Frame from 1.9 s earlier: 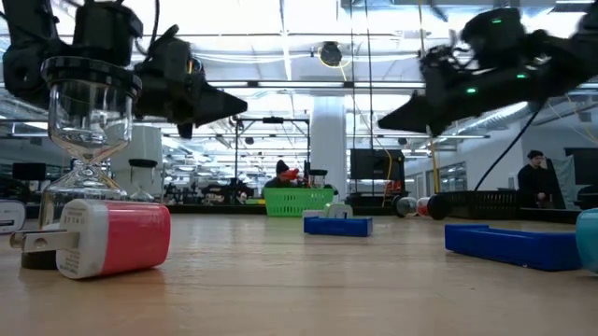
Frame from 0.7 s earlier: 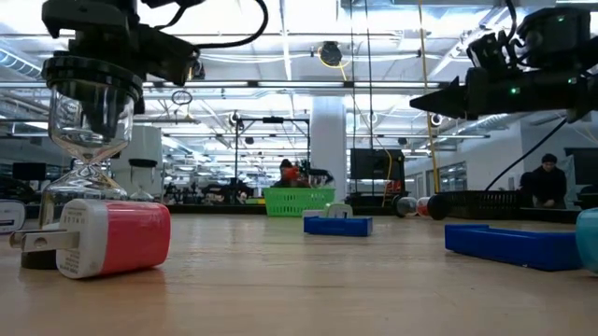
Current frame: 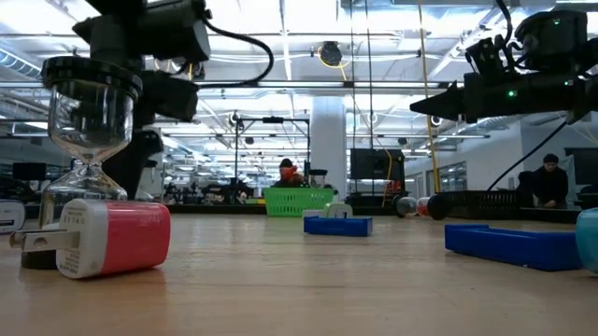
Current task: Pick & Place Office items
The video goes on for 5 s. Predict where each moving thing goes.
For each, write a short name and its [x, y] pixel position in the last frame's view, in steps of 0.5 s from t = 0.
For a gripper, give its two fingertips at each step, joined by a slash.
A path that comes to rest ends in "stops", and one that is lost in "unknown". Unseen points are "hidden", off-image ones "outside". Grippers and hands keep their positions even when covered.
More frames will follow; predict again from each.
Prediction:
red plastic item: hidden hidden [91, 181] [35, 97] hidden hidden hidden hidden hidden hidden hidden
robot's left gripper: [125, 201]/[102, 191] [123, 219]/[99, 218] [97, 217]/[81, 216] [43, 106]/[31, 86] outside outside outside outside outside [41, 82]/[38, 70] [202, 108]/[202, 107]

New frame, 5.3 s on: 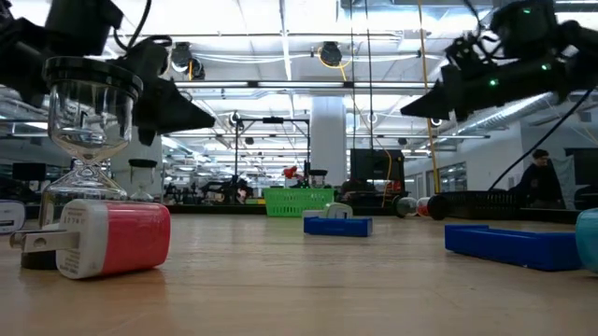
green and white USB charger: [340, 212] [340, 212] [340, 212] [340, 212] [340, 212] [340, 212] [344, 202] [347, 134] [440, 136] [475, 176] [470, 188]
robot's left gripper: [216, 119]/[217, 118] [236, 92]/[236, 92] [237, 121]/[237, 121] stops
robot's right gripper: [401, 110]/[401, 110] [417, 120]/[417, 120] [385, 139]/[384, 142] [372, 181]/[349, 177] [350, 188]/[318, 178] [357, 232]/[320, 216] [349, 228]/[332, 221] [343, 143]/[339, 144] [435, 138]/[442, 137] [464, 183]/[475, 182] [461, 193]/[472, 190]

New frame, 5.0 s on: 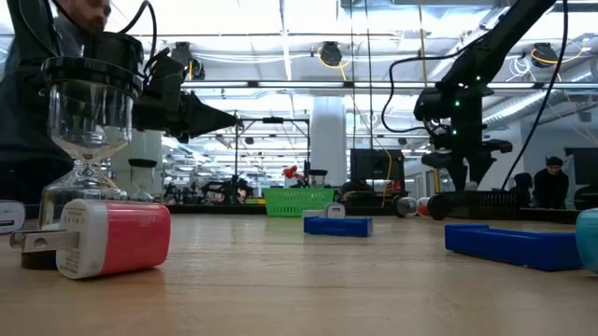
robot's left gripper: [237, 120]/[237, 119] [237, 120]/[237, 119] [237, 120]/[237, 119] [237, 120]/[237, 119] [237, 120]/[237, 119] [237, 120]/[237, 119] [237, 120]/[237, 119] [237, 120]/[237, 119] [236, 115]/[237, 114] [239, 139]/[239, 138] [240, 109]/[240, 108]
robot's right gripper: [461, 193]/[472, 190] [471, 202]/[482, 197] [470, 203]/[484, 196] [472, 201]/[483, 196] [460, 184]/[474, 180] [446, 150]/[449, 149] [430, 141]/[430, 141] [423, 130]/[423, 130] [413, 105]/[413, 105] [419, 102]/[419, 102] [419, 100]/[419, 100]

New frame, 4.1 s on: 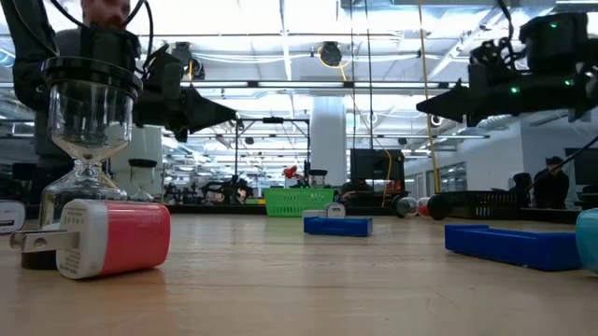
hourglass with black caps: [88, 163] [88, 163] [88, 163] [88, 163] [88, 163] [88, 163] [88, 163] [86, 163] [85, 162] [84, 158] [141, 94]
robot's left gripper: [236, 114]/[236, 113] [239, 142]/[240, 141] [236, 105]/[236, 103] [191, 63]/[191, 60] [165, 36]/[165, 3] [124, 37]/outside [110, 93]/[89, 27] [90, 122]/[75, 82] [88, 116]/[76, 91] [94, 117]/[82, 94] [140, 69]/[142, 46]

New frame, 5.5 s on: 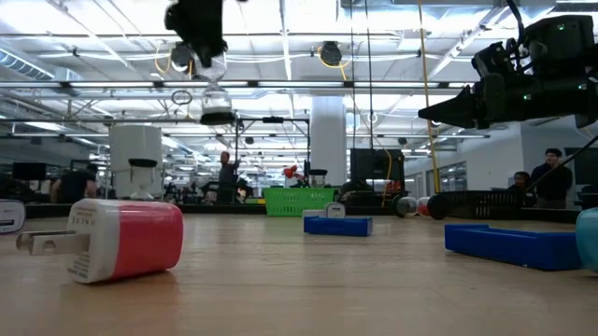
hourglass with black caps: [213, 84] [251, 111] [279, 142] [285, 173] [285, 184] [285, 186] stops
robot's left gripper: [207, 70]/[214, 59] [245, 101]/[256, 94] [274, 126]/[284, 122] [282, 161]/[292, 159] [280, 168]/[290, 166] [279, 176]/[290, 175] [280, 174]/[292, 173] [276, 151]/[288, 152] [304, 131]/[305, 130] [268, 116]/[269, 116] [259, 126]/[259, 126]
robot's right gripper: [419, 112]/[419, 112] [419, 112]/[419, 112] [419, 112]/[419, 112] [419, 112]/[419, 112] [419, 111]/[419, 111] [419, 111]/[419, 111] [419, 111]/[419, 111] [419, 111]/[419, 111] [418, 114]/[418, 114] [414, 119]/[414, 119] [411, 151]/[411, 151]

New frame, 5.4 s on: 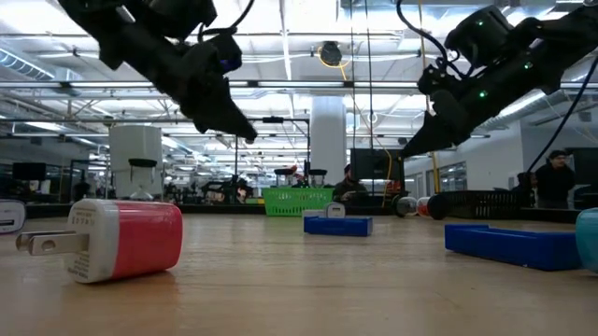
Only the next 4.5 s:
blue rectangular box: [337, 227] [337, 227] [337, 227] [312, 202] [281, 170] [146, 127] [64, 101] hidden hidden hidden
robot's left gripper: [255, 138]/[255, 138] [316, 166]/[318, 161] [337, 222]/[332, 226] [307, 231]/[301, 234] [276, 171]/[268, 167] [181, 144]/[175, 134] outside outside outside outside
robot's right gripper: [400, 155]/[400, 155] [401, 150]/[401, 151] [400, 148]/[400, 149] [399, 147]/[399, 147] [396, 143]/[396, 143] [400, 149]/[400, 149] [398, 146]/[398, 146] [398, 146]/[398, 146] [396, 141]/[396, 141] [395, 140]/[395, 140]

